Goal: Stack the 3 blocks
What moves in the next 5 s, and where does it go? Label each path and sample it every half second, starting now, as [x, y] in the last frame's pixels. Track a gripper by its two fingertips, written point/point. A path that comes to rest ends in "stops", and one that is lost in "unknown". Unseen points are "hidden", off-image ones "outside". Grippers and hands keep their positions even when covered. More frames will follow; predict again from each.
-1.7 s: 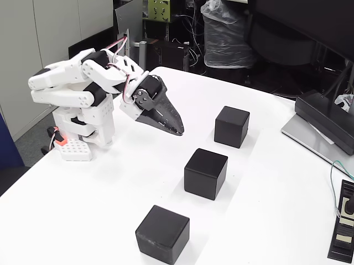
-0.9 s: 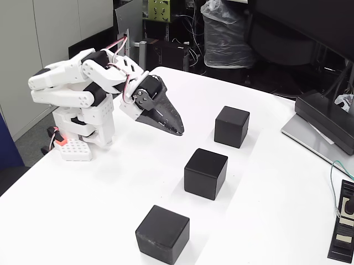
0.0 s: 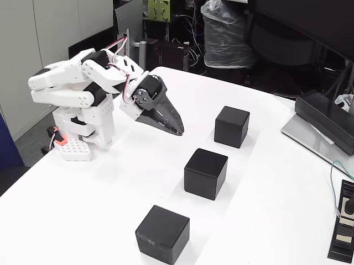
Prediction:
gripper: [183, 134]/[183, 134] [183, 134]/[183, 134] [183, 134]/[183, 134] [184, 134]/[197, 121] [183, 90]/[198, 69] [186, 119]/[210, 110] [152, 164]/[181, 160] [131, 218]/[160, 222] [134, 228]/[169, 233] [141, 245]/[171, 251] [142, 247]/[168, 252]

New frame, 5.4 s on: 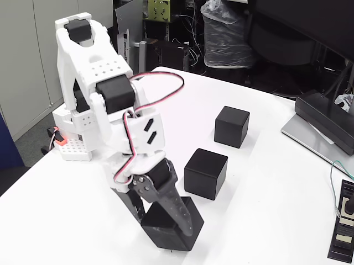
black cube block: [173, 224] [215, 136] [230, 75] [232, 77] [232, 93] [231, 98] [236, 104] [238, 106] stops
gripper: [151, 231]/[178, 235] [195, 152]/[225, 148] [220, 81]/[244, 70] [221, 89]/[243, 82] [219, 100]/[241, 95] [218, 108]/[240, 104] [223, 108]/[245, 103] [223, 107]/[250, 101] [219, 105]/[246, 100] [223, 75]/[251, 63] [189, 126]/[225, 120]

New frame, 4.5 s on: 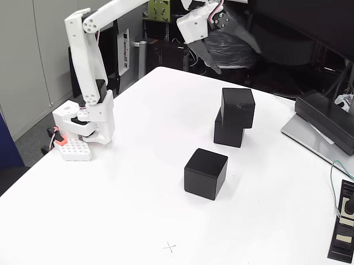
black cube block: [206, 174] [206, 174] [206, 174] [206, 174] [205, 174] [204, 173] [206, 173] [208, 168] [207, 161] [234, 110] [248, 21]
gripper: [223, 74]/[251, 61] [186, 130]/[222, 125] [177, 161]/[211, 160] [179, 172]/[212, 171] [189, 168]/[220, 165] [188, 176]/[218, 175] [190, 177]/[214, 177] [189, 177]/[214, 177] [194, 160]/[218, 157] [217, 112]/[245, 102] [234, 33]/[255, 13]

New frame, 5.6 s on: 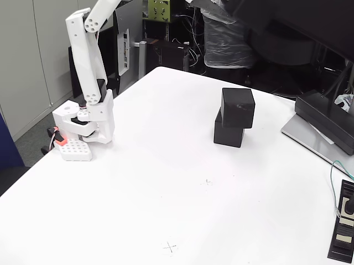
black cube block: [254, 7] [244, 49] [236, 67] [233, 74] [233, 74] [233, 74] [233, 74] [234, 76] [237, 79] [240, 82] [241, 83]
gripper: [240, 20]/[256, 2] [229, 60]/[250, 48] [221, 75]/[243, 66] [218, 79]/[240, 70] [218, 79]/[240, 70] [218, 79]/[240, 71] [218, 79]/[240, 71] [218, 79]/[241, 71] [218, 79]/[245, 68] [218, 79]/[245, 68] [215, 58]/[242, 42]

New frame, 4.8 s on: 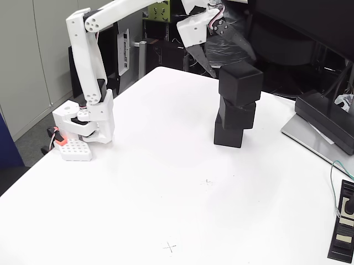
gripper: [218, 77]/[246, 66] [204, 32]/[218, 18] [169, 18]/[169, 18] [159, 47]/[159, 46] [183, 108]/[183, 108] [188, 126]/[189, 126] [191, 132]/[191, 132] [192, 131]/[192, 131] [188, 138]/[188, 138] stops

